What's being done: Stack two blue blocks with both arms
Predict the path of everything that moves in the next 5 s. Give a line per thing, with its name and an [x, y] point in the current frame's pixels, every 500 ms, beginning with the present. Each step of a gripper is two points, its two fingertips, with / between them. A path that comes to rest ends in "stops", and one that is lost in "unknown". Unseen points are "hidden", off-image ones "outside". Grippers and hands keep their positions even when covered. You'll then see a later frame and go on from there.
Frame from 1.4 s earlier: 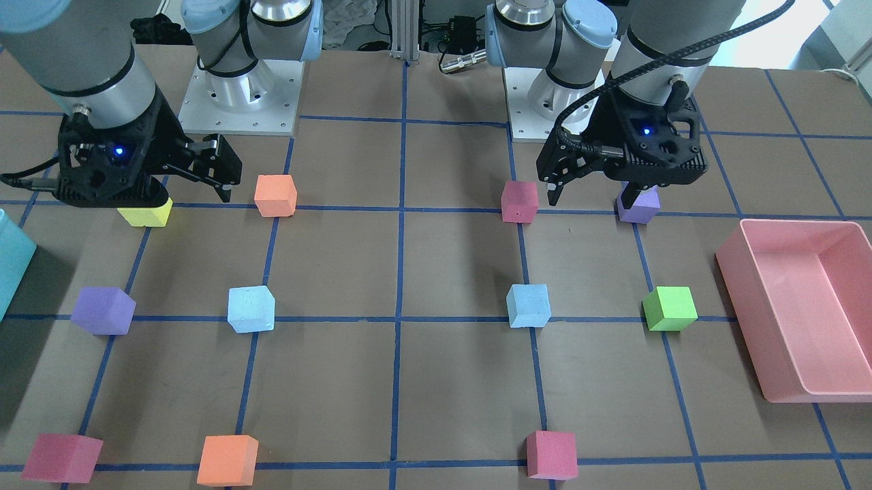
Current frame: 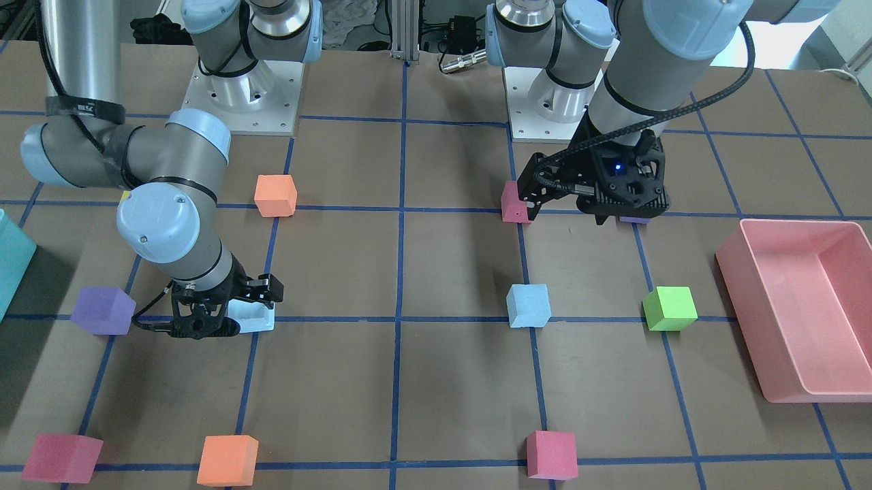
light blue block: [251, 309] [255, 307] [259, 305] [320, 279] [363, 262] [379, 256] [395, 251] stops
light blue block: [529, 305] [529, 305] [529, 305] [529, 305] [529, 307] [529, 310] [528, 313] [525, 304] [520, 295] [478, 274] [427, 249]
robot's left gripper: [594, 222]/[532, 218] [561, 262]/[506, 258] [555, 297]/[505, 295] [556, 304]/[507, 303] [550, 307]/[509, 305] [545, 310]/[518, 310] [543, 312]/[515, 311] [540, 305]/[512, 304] [537, 295]/[509, 294] [505, 277]/[477, 276] [438, 248]/[409, 247]
robot's right gripper: [269, 303]/[217, 304] [273, 313]/[224, 314] [267, 315]/[236, 315] [335, 280]/[304, 278] [391, 255]/[366, 254] [403, 254]/[378, 255] [406, 252]/[382, 253] [413, 253]/[377, 255] [413, 258]/[365, 261] [339, 266]/[284, 267] [260, 233]/[192, 231]

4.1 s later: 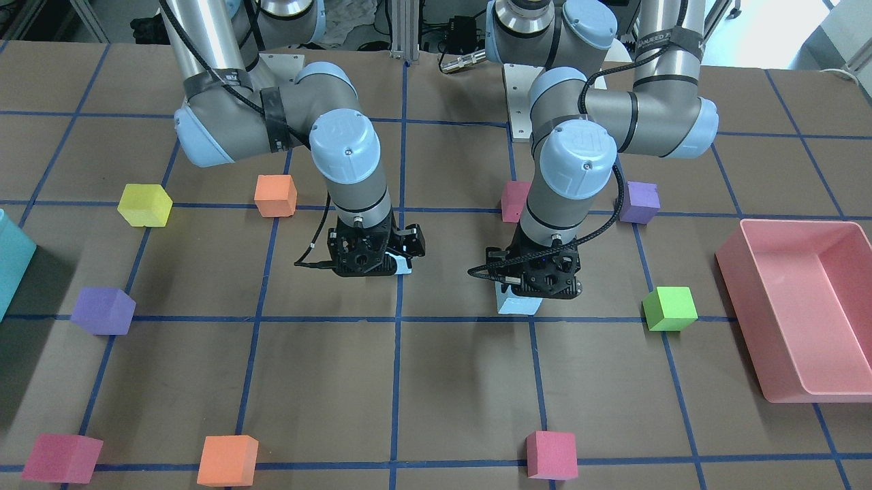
light blue block: [519, 293] [467, 269] [418, 242] [400, 234] stops
robot's left gripper: [533, 292]/[505, 290] [493, 272]/[464, 270] [428, 240]/[399, 239] [413, 233]/[385, 234] [407, 235]/[379, 236] [406, 231]/[380, 232] [405, 232]/[378, 233] stops
robot's right gripper: [405, 262]/[356, 264] [319, 261]/[261, 262] [246, 231]/[178, 227] [220, 220]/[150, 214] [222, 190]/[150, 187] stops

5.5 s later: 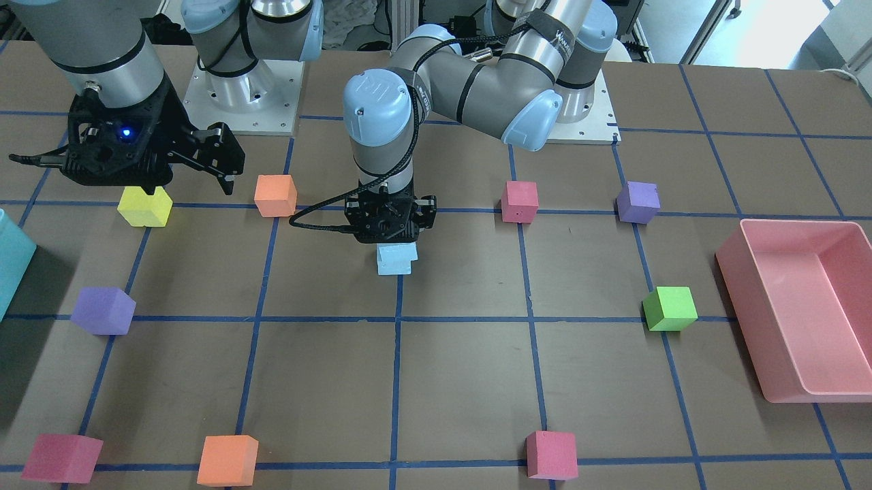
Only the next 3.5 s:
robot's left gripper: [411, 238]/[377, 239] [418, 234]/[368, 236] [433, 234]/[380, 235] [507, 231]/[449, 225] [569, 206]/[505, 199] [606, 187]/[538, 182] [615, 180]/[548, 176] [629, 180]/[561, 177]

